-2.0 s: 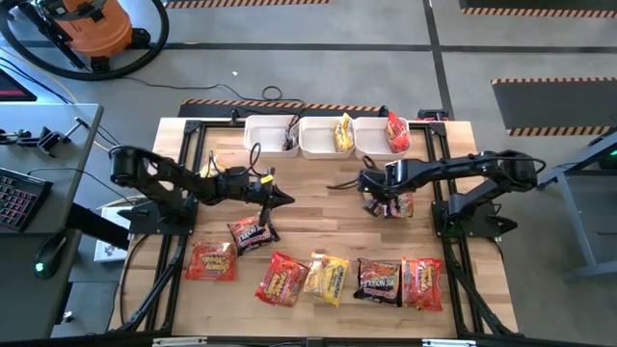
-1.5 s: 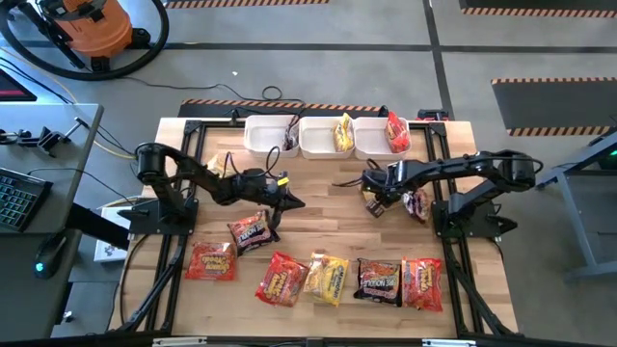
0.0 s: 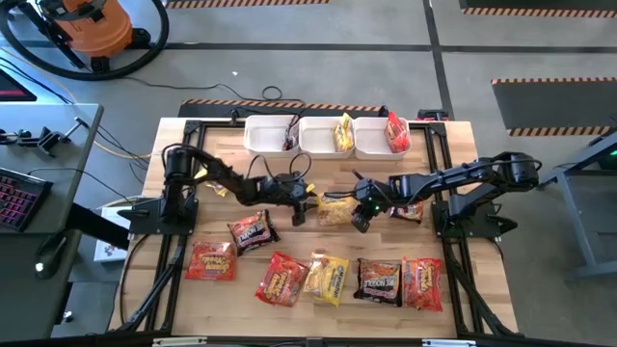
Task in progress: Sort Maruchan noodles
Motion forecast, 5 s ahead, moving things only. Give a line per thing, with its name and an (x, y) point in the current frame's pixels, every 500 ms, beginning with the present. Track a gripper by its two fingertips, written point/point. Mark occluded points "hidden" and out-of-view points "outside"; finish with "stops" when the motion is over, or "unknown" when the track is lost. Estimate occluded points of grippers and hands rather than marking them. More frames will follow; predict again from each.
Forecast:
yellow noodle packet: (337, 208) (340, 210) (348, 211) (354, 215) (353, 217) (348, 218) (332, 206) (336, 141) (337, 134) stops
robot's left gripper: (317, 195)/(318, 204) (327, 196)/(326, 207) (336, 202)/(336, 203) (343, 204)/(343, 204) (345, 202)/(345, 202) (342, 197)/(341, 197) (306, 178)/(306, 179) (284, 165)/(284, 166) stops
robot's right gripper: (352, 215)/(353, 213) (349, 214)/(350, 212) (349, 213)/(350, 208) (357, 208)/(358, 196) (356, 217)/(355, 209) (351, 218)/(351, 215) (338, 207)/(338, 205) (334, 140)/(337, 139) (331, 129)/(335, 128) (337, 129)/(342, 129) (334, 134)/(340, 133)

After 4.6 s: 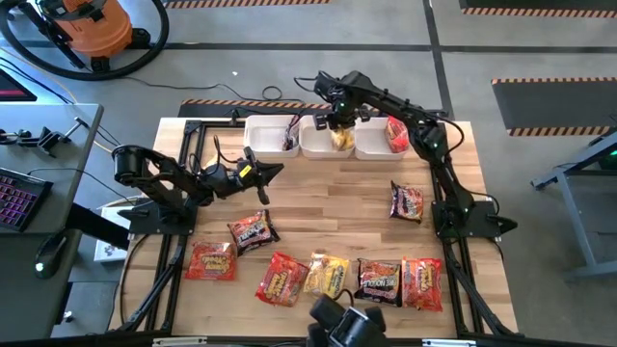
red noodle packet: (421, 283) (421, 283) (421, 283) (421, 283) (421, 283) (421, 283) (421, 283) (417, 256) (401, 240) (383, 229) (368, 220)
robot's right gripper: (336, 130)/(341, 130) (334, 134)/(340, 132) (330, 126)/(340, 123) (334, 114)/(337, 111) (327, 154)/(327, 154) (371, 247)/(371, 247) (413, 286)/(413, 286) (407, 256)/(407, 256) (415, 248)/(415, 248) (390, 245)/(390, 245) (389, 229)/(389, 229)

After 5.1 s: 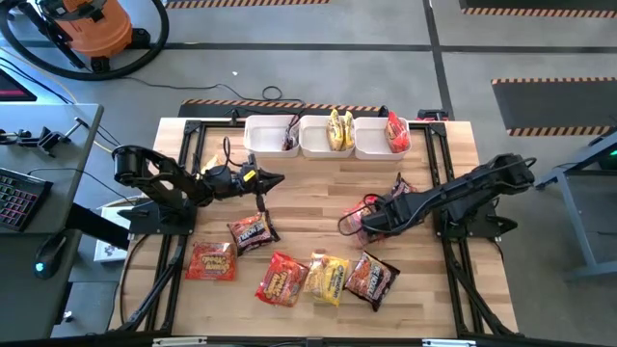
red noodle packet: (365, 219) (334, 209) stops
robot's left gripper: (285, 177)/(286, 178) (295, 188)/(295, 189) (304, 200)/(304, 200) (318, 213)/(318, 213) (322, 215)/(322, 215) (321, 215)/(321, 215) (321, 215)/(321, 215) (320, 216)/(320, 216) (320, 216)/(320, 216) (320, 216)/(320, 216) (310, 206)/(310, 208)
robot's right gripper: (386, 229)/(386, 229) (347, 219)/(348, 218) (345, 219)/(353, 218) (343, 211)/(353, 211) (341, 208)/(350, 209) (330, 207)/(339, 207) (329, 208)/(335, 209) (332, 209)/(338, 210) (325, 206)/(334, 206) stops

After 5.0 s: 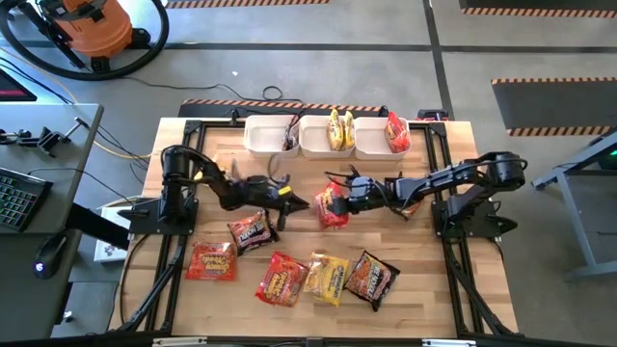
red noodle packet: (332, 206) (335, 186) (359, 154) (374, 147) (387, 141) (389, 137) (389, 133) (389, 133) (389, 134) (392, 135) (395, 135)
red noodle packet: (397, 133) (397, 133) (397, 133) (397, 133) (397, 133) (398, 133) (399, 133) (401, 133) (404, 133) (407, 134) (410, 134)
robot's left gripper: (310, 206)/(310, 208) (300, 202)/(300, 203) stops
robot's right gripper: (328, 207)/(332, 206) (332, 186)/(337, 184) (355, 159)/(361, 157) (373, 151)/(379, 149) (381, 149)/(387, 147) (383, 134)/(389, 133) (385, 131)/(391, 130) (385, 131)/(391, 130) (384, 135)/(390, 134) (387, 133)/(397, 131) (391, 134)/(401, 132)

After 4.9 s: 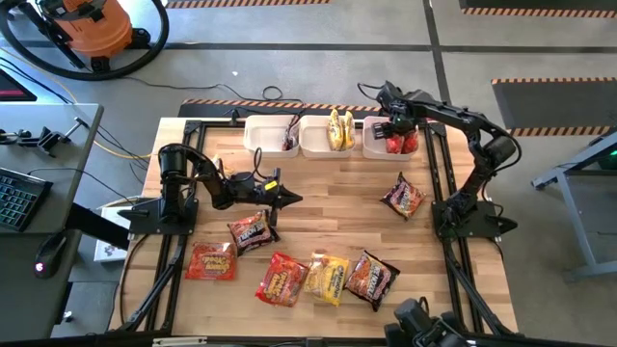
black noodle packet: (254, 232) (254, 232) (254, 232) (254, 232) (254, 232) (254, 232) (254, 232) (254, 232) (262, 220) stops
robot's left gripper: (303, 199)/(303, 199) (303, 199)/(303, 199) (303, 199)/(303, 199) (303, 199)/(303, 199) (300, 197)/(300, 197) (296, 192)/(296, 192) (265, 216)/(266, 220) (243, 239)/(246, 247) (255, 228)/(255, 228) (270, 226)/(270, 226) (250, 229)/(255, 237)
robot's right gripper: (390, 135)/(400, 133) (397, 133)/(408, 131) (400, 133)/(413, 129) (396, 115)/(406, 111) (360, 137)/(361, 136) (362, 158)/(363, 156) (360, 162)/(363, 157) (360, 162)/(364, 155) (357, 165)/(360, 157) (329, 190)/(332, 178) (323, 192)/(327, 179)

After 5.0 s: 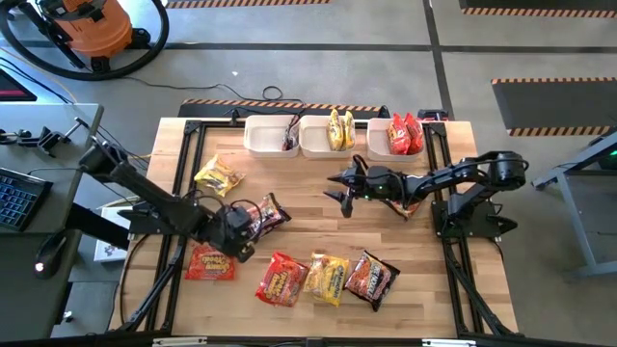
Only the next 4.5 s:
black noodle packet: (264, 217) (267, 213) (276, 218) (282, 212) (287, 204) (289, 200) (294, 190) (296, 187) (293, 189) (291, 191)
robot's left gripper: (250, 229)/(255, 237) (258, 222)/(263, 230) (266, 220)/(266, 220) (268, 209)/(268, 209) (276, 201)/(276, 201) (278, 193)/(278, 193) (268, 185)/(269, 188) (260, 183)/(264, 193) (266, 189)/(269, 199) (270, 182)/(272, 195)
robot's right gripper: (323, 192)/(327, 179) (324, 192)/(327, 180) (317, 211)/(317, 196) (301, 225)/(298, 208) (296, 215)/(294, 197) (295, 209)/(294, 193) (297, 189)/(297, 185) stops

